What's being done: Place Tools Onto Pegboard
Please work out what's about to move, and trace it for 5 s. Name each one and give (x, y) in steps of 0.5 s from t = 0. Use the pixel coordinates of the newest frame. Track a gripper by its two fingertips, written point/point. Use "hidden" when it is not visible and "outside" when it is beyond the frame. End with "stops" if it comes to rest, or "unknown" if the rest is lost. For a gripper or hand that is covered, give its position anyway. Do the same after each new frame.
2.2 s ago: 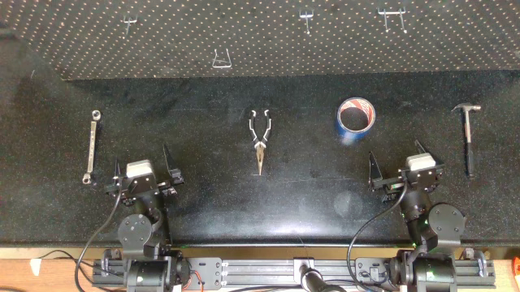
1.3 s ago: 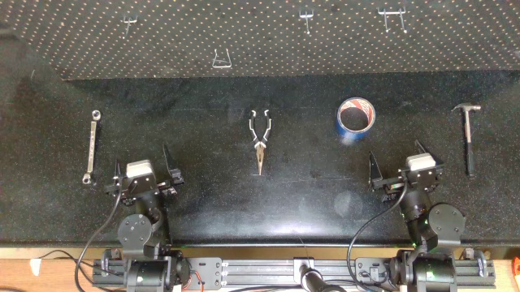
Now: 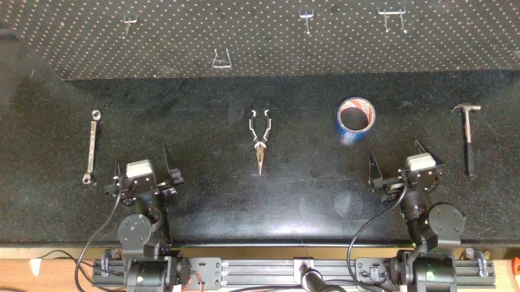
silver wrench: (92, 147) (92, 147) (92, 147) (92, 147) (92, 147) (92, 147) (90, 147) (90, 143) (102, 124) (115, 104) (125, 84)
left gripper: (117, 159)/(164, 144) (106, 152)/(154, 143) (96, 146)/(145, 142) (97, 131)/(115, 152) (99, 119)/(97, 152) (100, 118)/(99, 143) (99, 126)/(98, 141) (95, 126)/(95, 130) (103, 110)/(106, 114) (111, 95)/(116, 97) (121, 75)/(127, 77)

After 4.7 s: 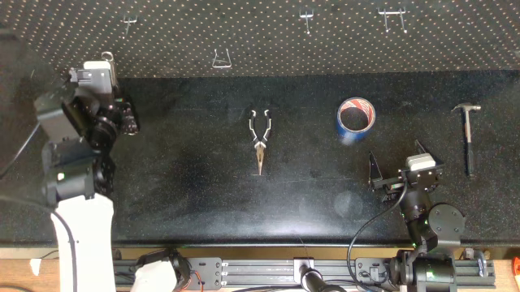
silver wrench: (116, 96) (129, 80) (133, 75) (140, 59) (146, 49) stops
left gripper: (112, 87)/(118, 88) (125, 71)/(131, 73) (128, 67)/(135, 69) (132, 58)/(147, 61) (137, 85)/(162, 87) (166, 138)/(201, 134) (223, 136)/(259, 129) (244, 131)/(279, 126) stops

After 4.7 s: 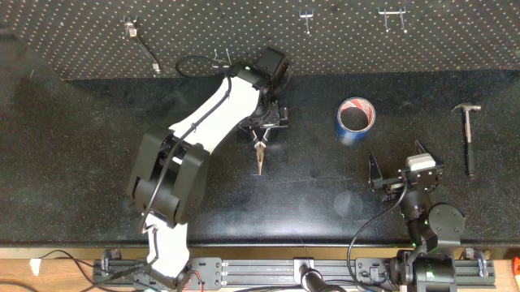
black and white pliers: (260, 140) (260, 140) (260, 140) (235, 98) (203, 45) (215, 57) stops
left gripper: (245, 132)/(279, 127) (247, 131)/(275, 127) (250, 131)/(271, 127) (224, 90)/(246, 85) (191, 40)/(216, 32) (192, 65)/(219, 61) (136, 124)/(181, 120) (149, 145)/(194, 143) (152, 149)/(197, 148) stops
right gripper: (370, 151)/(416, 140) (370, 151)/(416, 140) (370, 151)/(416, 140) (370, 151)/(416, 140) (370, 151)/(416, 140) (370, 151)/(416, 140) (370, 151)/(416, 140) (370, 151)/(416, 140) (371, 146)/(417, 137) (341, 119)/(382, 112) (336, 122)/(373, 113)

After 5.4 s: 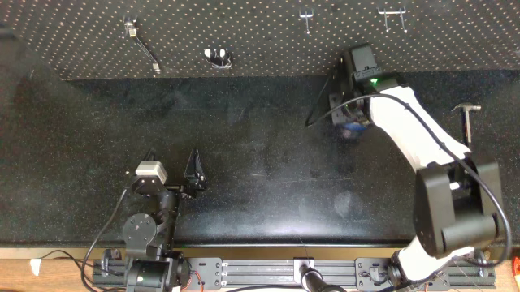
blue tape roll: (354, 110) (308, 24) (310, 16) (308, 31) (307, 39) (307, 34) stops
claw hammer: (468, 138) (468, 138) (468, 138) (468, 138) (468, 138) (468, 138) (468, 138) hidden (468, 138) (468, 138) (460, 122)
right gripper: (336, 115)/(372, 106) (288, 37)/(327, 20) (286, 32)/(324, 17) (285, 41)/(324, 26) (283, 47)/(324, 32) (281, 50)/(325, 34) (333, 88)/(373, 74) (428, 138)/(461, 131) (453, 146)/(487, 143) (449, 147)/(483, 144) (456, 131)/(464, 130)

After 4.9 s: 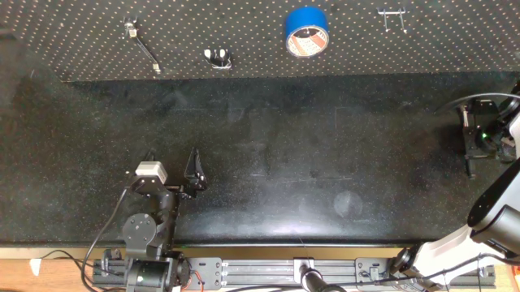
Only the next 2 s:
claw hammer: (467, 139) (431, 53) (397, 51) (392, 41) (390, 37)
right gripper: (464, 146)/(472, 145) (424, 70)/(434, 70) (394, 70)/(403, 69) (371, 114)/(405, 106) (366, 142)/(411, 132)

